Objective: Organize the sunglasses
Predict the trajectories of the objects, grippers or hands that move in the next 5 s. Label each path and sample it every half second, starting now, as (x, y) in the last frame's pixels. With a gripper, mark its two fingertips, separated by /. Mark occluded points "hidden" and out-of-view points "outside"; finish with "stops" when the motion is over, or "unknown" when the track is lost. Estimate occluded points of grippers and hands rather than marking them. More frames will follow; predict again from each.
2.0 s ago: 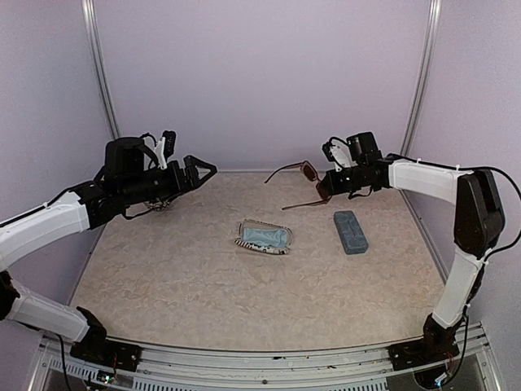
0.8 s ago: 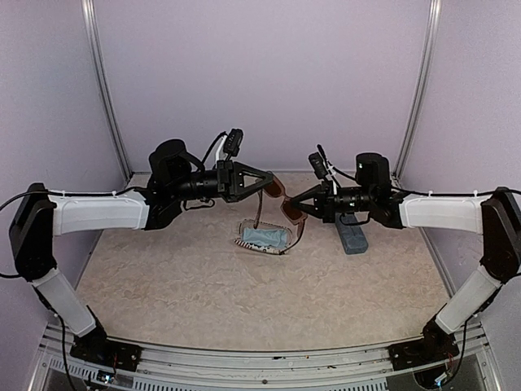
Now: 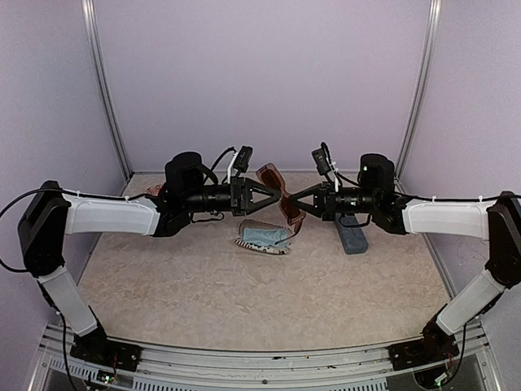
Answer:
brown sunglasses: (282, 196) (282, 196) (281, 197) (280, 198) (279, 200) (270, 197) (264, 194) (265, 196) (270, 203) stops
robot's left gripper: (278, 196)/(279, 194) (241, 177)/(244, 171) (255, 181)/(258, 179) (259, 184)/(261, 184) (263, 186)/(264, 185) (260, 184)/(260, 184) (244, 179)/(245, 179) (249, 181)/(250, 181) (259, 191)/(259, 190) (258, 193)/(258, 193) (255, 186)/(255, 185)
robot's right gripper: (289, 201)/(289, 201) (290, 201)/(290, 201) (288, 205)/(288, 205) (287, 205)/(287, 205) (285, 208)/(285, 208) (296, 204)/(295, 201) (315, 216)/(315, 216) (296, 227)/(296, 227) (275, 211)/(275, 210) (282, 209)/(281, 205) (292, 209)/(294, 204)

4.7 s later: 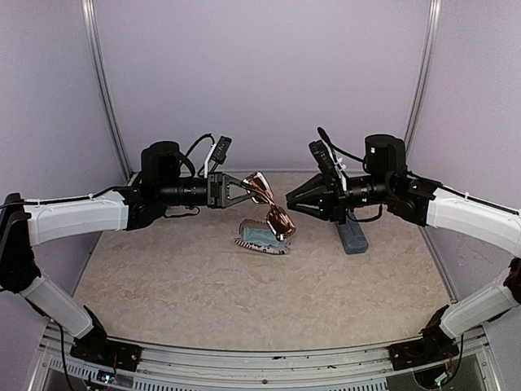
brown sunglasses: (270, 205) (269, 202) (268, 198) (272, 189) (277, 189) (272, 208) (266, 222) (264, 230) stops
robot's left gripper: (257, 192)/(257, 192) (254, 183)/(254, 182) (253, 182)/(253, 182) (249, 182)/(250, 182) (213, 185)/(219, 182) (195, 188)/(205, 183) (188, 194)/(199, 189) (187, 198)/(199, 193) (187, 198)/(199, 193) (190, 203)/(202, 197) (194, 211)/(208, 204)
robot's right gripper: (288, 205)/(288, 199) (291, 212)/(292, 207) (286, 214)/(286, 212) (288, 211)/(288, 210) (299, 197)/(299, 197) (292, 209)/(292, 209) (284, 229)/(285, 229) (282, 234)/(282, 234) (282, 235)/(284, 230) (278, 222)/(282, 216) (280, 219)/(282, 216)

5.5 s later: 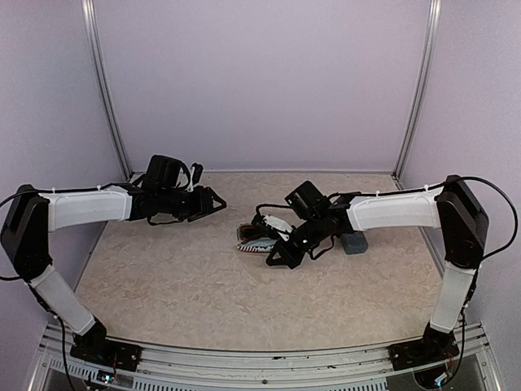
robot's left gripper: (213, 210)/(225, 205) (207, 216)/(221, 211) (204, 217)/(218, 212) (209, 223)/(222, 220) (235, 229)/(236, 229) (248, 237)/(248, 237) (253, 240)/(254, 240) (254, 240)/(255, 240) (262, 238)/(263, 238) (263, 240)/(263, 240) (268, 235)/(268, 235)
robot's right gripper: (269, 262)/(269, 262) (268, 263)/(269, 262) (281, 249)/(281, 248) (288, 237)/(288, 237) (287, 239)/(288, 239) (285, 240)/(285, 240) (283, 239)/(283, 239) (281, 237)/(281, 237) (277, 238)/(278, 238) (279, 242)/(279, 242) (298, 236)/(300, 235)

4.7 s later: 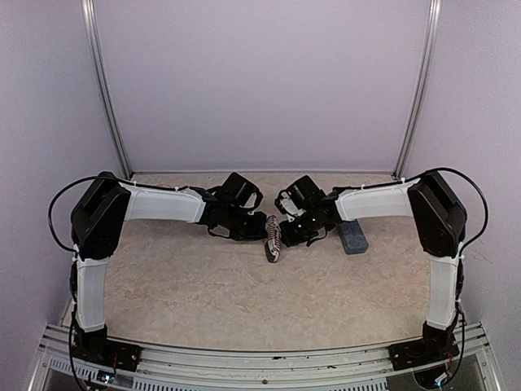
striped glasses case: (273, 239) (272, 239) (271, 239) (271, 239) (270, 239) (261, 240) (247, 241) stops
robot's left gripper: (266, 237)/(266, 237) (272, 230)/(272, 230) (281, 232)/(281, 231) (286, 229)/(286, 229) (282, 232)/(282, 232) (265, 236)/(265, 236) (254, 231)/(257, 231) (218, 180)/(247, 175) (165, 152)/(195, 144) (132, 177)/(162, 172) (128, 206)/(159, 203)
robot's right gripper: (283, 240)/(285, 240) (305, 235)/(308, 234) (318, 224)/(323, 223) (330, 209)/(335, 208) (346, 193)/(358, 191) (349, 192)/(366, 189) (348, 192)/(374, 189) (355, 190)/(387, 182) (374, 195)/(404, 185) (376, 215)/(406, 206) (382, 218)/(410, 211)

